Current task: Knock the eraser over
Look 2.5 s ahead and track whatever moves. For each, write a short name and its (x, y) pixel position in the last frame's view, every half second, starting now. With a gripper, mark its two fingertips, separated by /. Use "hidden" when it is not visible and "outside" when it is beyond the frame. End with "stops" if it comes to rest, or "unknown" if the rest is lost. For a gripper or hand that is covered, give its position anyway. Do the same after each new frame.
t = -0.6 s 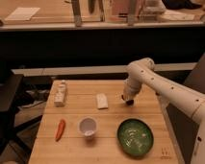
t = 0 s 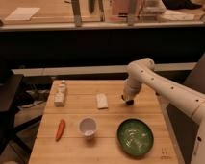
black eraser: (129, 99) (129, 99) (129, 99) (127, 98) (128, 102) (129, 103)
robot's right gripper: (125, 100)/(124, 99) (125, 101)/(124, 99) (128, 106)/(121, 94) (128, 106)/(121, 94) (123, 102)/(121, 100) (121, 102)/(120, 101)

